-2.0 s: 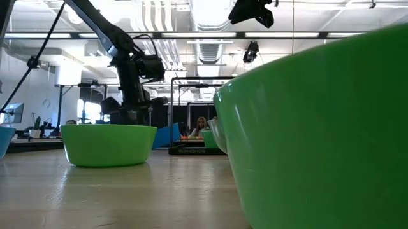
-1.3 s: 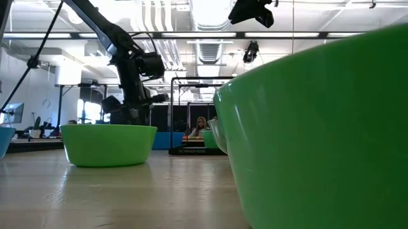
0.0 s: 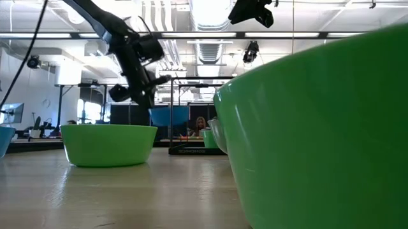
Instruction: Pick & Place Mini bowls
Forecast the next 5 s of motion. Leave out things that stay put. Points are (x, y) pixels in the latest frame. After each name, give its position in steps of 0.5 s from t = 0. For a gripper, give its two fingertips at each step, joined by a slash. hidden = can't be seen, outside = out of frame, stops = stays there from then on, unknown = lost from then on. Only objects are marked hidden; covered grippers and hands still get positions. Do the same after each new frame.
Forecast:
blue mini bowl: (169, 116) (185, 94) (202, 97) (208, 102) (217, 109) (219, 114) (217, 116) (218, 117) (219, 118) (217, 118) (215, 119)
robot's left gripper: (154, 114)/(154, 114) (172, 94)/(172, 94) (191, 97)/(191, 97) (197, 99)/(197, 99) (210, 106)/(210, 106) (212, 115)/(212, 115) (213, 118)/(213, 118) (212, 119)/(212, 119) (215, 118)/(215, 118) (212, 120)/(212, 120) (212, 119)/(212, 119)

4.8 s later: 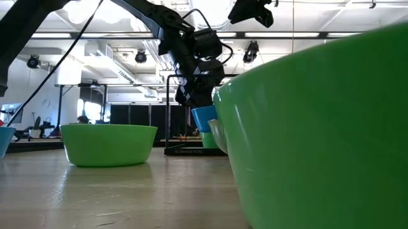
blue mini bowl: (215, 118) (215, 123) (215, 128) (214, 133) (214, 135) stops
robot's left gripper: (212, 119)/(212, 119) (212, 119)/(212, 119) (212, 119)/(214, 117) (218, 109)/(221, 107) (206, 114)/(209, 113) (200, 127)/(204, 126) (201, 130)/(205, 129) (208, 131)/(212, 130) (208, 112)/(212, 110) (185, 69)/(188, 67) (145, 62)/(147, 59)

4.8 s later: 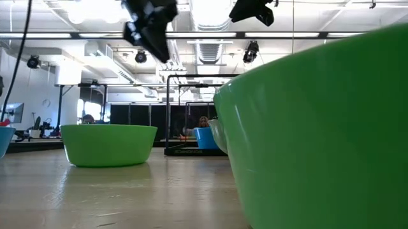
green mini bowl: (108, 145) (108, 145) (108, 145) (107, 145) (104, 132) (123, 62) (151, 28) (165, 32) (172, 30) (177, 27) (182, 24)
robot's left gripper: (166, 61)/(169, 58) (129, 66)/(128, 62) (111, 107)/(109, 105) (105, 138)/(104, 138) (107, 138)/(107, 138) (118, 65)/(118, 65) (141, 22)/(141, 22) (157, 25)/(157, 25) (159, 27)/(159, 27) (163, 21)/(163, 21) (171, 15)/(171, 15)
robot's right gripper: (230, 17)/(232, 20) (230, 17)/(232, 20) (230, 17)/(232, 20) (230, 17)/(232, 20) (230, 17)/(232, 20) (230, 17)/(231, 19) outside outside outside outside outside/(195, 4)

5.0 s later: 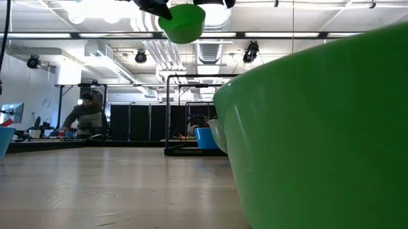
green mini bowl: (182, 24) (183, 22) (184, 22) (187, 19) (191, 19) (192, 20) (211, 42) (230, 82) (226, 101) hidden hidden
robot's left gripper: (171, 15)/(171, 15) (172, 16)/(172, 16) (173, 13)/(173, 13) (176, 8)/(176, 8) (177, 7)/(177, 7) (176, 6)/(179, 6) (172, 10)/(178, 10) (173, 11)/(178, 10) (173, 15)/(177, 13) stops
robot's right gripper: outside/(195, 4) outside/(197, 3) (195, 5)/(200, 9) (198, 16)/(203, 20) (203, 20)/(203, 20) (203, 21)/(203, 21) (219, 44)/(219, 44) (235, 86)/(235, 86) (234, 111)/(234, 111) (238, 127)/(238, 127) (239, 124)/(241, 125)

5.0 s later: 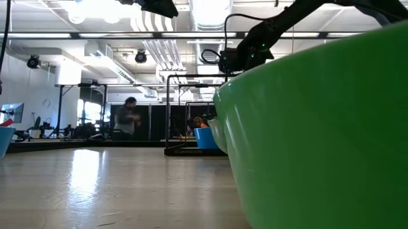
blue mini bowl: (0, 142) (0, 142) (0, 142) (0, 142) (0, 142) (0, 142) (0, 142) (1, 143) (31, 116) (89, 79) (154, 70)
robot's left gripper: (173, 15)/(177, 13) (172, 16)/(176, 15) (145, 46)/(148, 43) (84, 60)/(88, 57) (22, 94)/(31, 93) outside/(9, 120) outside outside (53, 97)/(53, 97) (103, 57)/(103, 57) (154, 61)/(154, 61)
robot's right gripper: (239, 124)/(241, 125) (244, 112)/(248, 114) (243, 70)/(245, 72) (245, 30)/(246, 32) (245, 22)/(245, 24) (245, 22)/(245, 24) (243, 21)/(243, 22) (239, 22)/(239, 23) stops

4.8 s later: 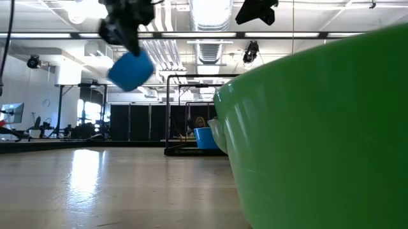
blue mini bowl: (131, 71) (188, 69) (197, 79) (206, 89) (201, 81) (200, 67) (204, 55) (206, 54) (207, 53) (209, 54) (216, 59)
robot's left gripper: (137, 56)/(137, 56) (180, 59)/(180, 59) (199, 71)/(199, 71) (201, 80)/(201, 80) (186, 85)/(186, 85) (187, 59)/(187, 59) (191, 53)/(191, 53) (194, 50)/(194, 50) (198, 48)/(198, 48) (197, 47)/(195, 49) (196, 44)/(194, 46)
robot's right gripper: (236, 21)/(237, 22) (238, 18)/(238, 19) (238, 16)/(239, 17) (238, 15)/(238, 17) (237, 14)/(237, 16) (235, 16)/(235, 18) (222, 30)/(226, 37) (220, 42)/(224, 48) (223, 51)/(223, 52) (223, 52)/(223, 52) (231, 59)/(231, 59)

